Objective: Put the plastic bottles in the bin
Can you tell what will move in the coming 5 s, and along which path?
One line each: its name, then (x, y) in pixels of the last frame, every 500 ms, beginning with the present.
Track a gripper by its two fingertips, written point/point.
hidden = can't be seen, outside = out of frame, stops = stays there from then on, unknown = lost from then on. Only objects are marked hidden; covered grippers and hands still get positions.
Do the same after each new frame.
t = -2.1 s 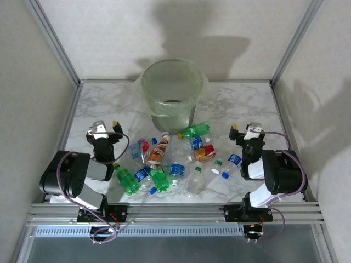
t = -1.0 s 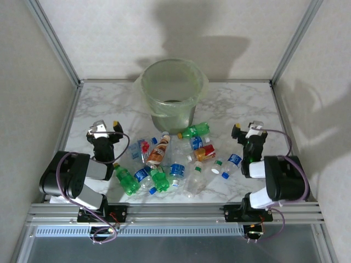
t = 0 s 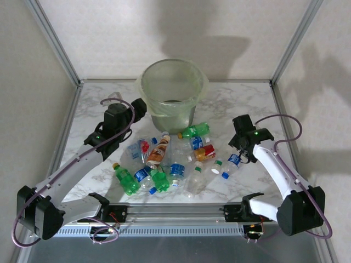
clear bottle with dark blue label and blue cap: (233, 164) (233, 164) (235, 165) (238, 157) (233, 126) (204, 86) (177, 80) hidden hidden hidden hidden
robot's left gripper: (126, 110)/(140, 101) (128, 110)/(141, 102) (129, 110)/(142, 101) (130, 110)/(142, 101) (130, 110)/(142, 101) (128, 109)/(140, 100) (126, 108)/(137, 97) (121, 108)/(132, 97) (110, 126)/(122, 113) (126, 134)/(143, 123) (132, 141)/(151, 134)
robot's right gripper: (237, 145)/(252, 155) (232, 156)/(246, 165) (233, 158)/(246, 167) (238, 158)/(247, 165) (241, 119)/(250, 126) (196, 60)/(205, 65) (176, 67)/(191, 72) (189, 68)/(203, 74) (190, 73)/(204, 79) (200, 75)/(216, 81) (206, 91)/(222, 97)

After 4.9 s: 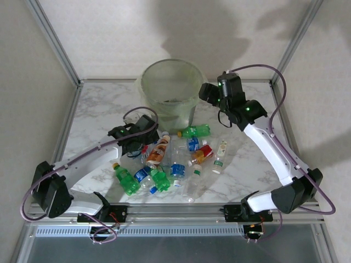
clear bottle with red flower label: (144, 152) (144, 152) (145, 152) (145, 152) (137, 127) (135, 101) (151, 79) (166, 99) hidden hidden hidden
green soda bottle with yellow cap: (127, 180) (127, 180) (127, 180) (127, 180) (123, 182) (120, 184) stops
brown coffee bottle: (158, 152) (158, 152) (158, 152) (158, 152) (153, 152) (148, 152) (144, 153) stops
robot's left gripper: (132, 140)/(151, 133) (134, 143)/(151, 137) (135, 145)/(148, 141) (136, 144)/(147, 141) (133, 128)/(144, 123) (118, 90)/(128, 82) (137, 66)/(146, 58) (141, 70)/(155, 58) (133, 69)/(147, 59) (140, 86)/(151, 79) (143, 90)/(153, 83)
robot's right gripper: (205, 90)/(221, 96) (208, 95)/(224, 101) (209, 100)/(226, 106) (212, 101)/(228, 107) (213, 100)/(229, 107) (214, 96)/(229, 103) (214, 95)/(230, 102) (220, 100)/(240, 110) (224, 119)/(243, 128) (218, 143)/(235, 150) (216, 147)/(231, 152)

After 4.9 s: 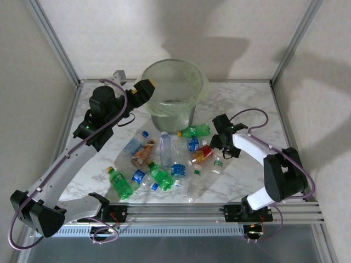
clear tea bottle with white cap and green band: (220, 155) (223, 155) (220, 144) (202, 122) (188, 94) (183, 76) hidden hidden hidden hidden hidden
robot's left gripper: (142, 89)/(153, 82) (143, 90)/(153, 83) (143, 90)/(154, 83) (156, 87)/(165, 82) (158, 86)/(165, 81) (139, 90)/(151, 81) (128, 101)/(141, 91) (109, 137)/(121, 126) (102, 164)/(111, 153) (104, 174)/(113, 164) (106, 175)/(114, 166)
robot's right gripper: (216, 147)/(232, 153) (218, 152)/(231, 156) (220, 134)/(230, 139) (192, 108)/(198, 108) (184, 85)/(190, 85) (177, 68)/(186, 70) (176, 65)/(190, 70) (177, 84)/(193, 87) (183, 99)/(199, 101) (185, 101)/(201, 103) (186, 102)/(201, 104)

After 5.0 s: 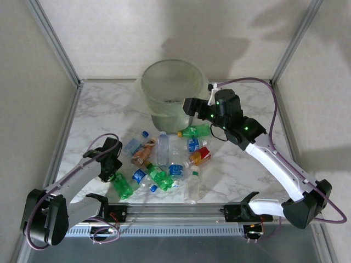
green soda bottle with yellow cap: (120, 184) (123, 179) (123, 141) (136, 107) (148, 91) (150, 88) (152, 83) hidden hidden hidden hidden
robot's left gripper: (106, 175)/(114, 166) (107, 170)/(112, 165) (100, 128)/(104, 123) (124, 89)/(125, 84) (136, 74)/(136, 69) (138, 72)/(137, 67) (137, 81)/(138, 64) (110, 83)/(120, 68) (111, 106)/(123, 92) (114, 109)/(124, 96) (115, 113)/(125, 101)
robot's right gripper: (186, 102)/(201, 104) (186, 102)/(202, 105) (177, 104)/(192, 105) (158, 112)/(172, 110) (148, 107)/(160, 105) (153, 100)/(161, 100) (155, 95)/(161, 95) (163, 76)/(172, 78) (165, 79)/(182, 83) (176, 101)/(195, 101) (181, 164)/(199, 163)

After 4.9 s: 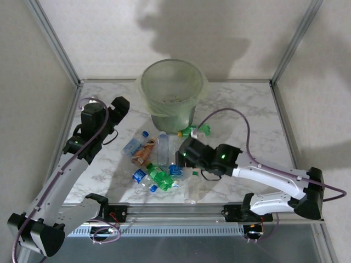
large clear bottle with white cap: (192, 186) (193, 186) (194, 185) (195, 177) (175, 135) (166, 102) (163, 103) (161, 106) (161, 104) (154, 85) (151, 71)
robot's left gripper: (115, 114)/(125, 101) (115, 114)/(125, 101) (115, 115)/(125, 102) (115, 115)/(125, 102) (129, 87)/(137, 79) (152, 91)/(159, 88) (159, 94)/(164, 92) (159, 94)/(165, 93) (159, 93)/(164, 93) (140, 70)/(144, 67) (140, 58)/(144, 52)
robot's right gripper: (180, 157)/(198, 156) (183, 185)/(202, 186) (188, 188)/(203, 189) (190, 182)/(202, 183) (166, 135)/(178, 133) (159, 109)/(171, 104) (156, 111)/(167, 106) (154, 116)/(165, 110) (153, 119)/(166, 111) (177, 97)/(202, 94) (209, 98)/(231, 106)

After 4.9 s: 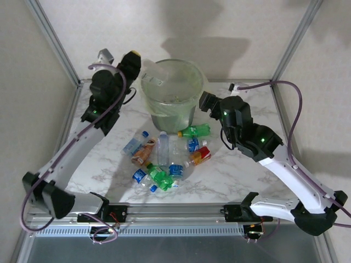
large clear bottle with white cap: (149, 71) (159, 71) (169, 90) (175, 102) stops
robot's left gripper: (133, 58)/(137, 53) (146, 56)/(152, 50) (145, 61)/(162, 50) (85, 80)/(104, 66) (113, 126)/(133, 120) (123, 138)/(143, 135) (124, 140)/(143, 138) (124, 140)/(143, 138) (120, 142)/(138, 137) (120, 146)/(137, 142) (121, 142)/(136, 138)
robot's right gripper: (207, 94)/(230, 101) (211, 100)/(233, 109) (214, 100)/(235, 109) (215, 102)/(236, 112) (215, 105)/(236, 114) (215, 106)/(235, 115) (215, 106)/(234, 116) (216, 106)/(236, 116) (215, 105)/(235, 115) stops

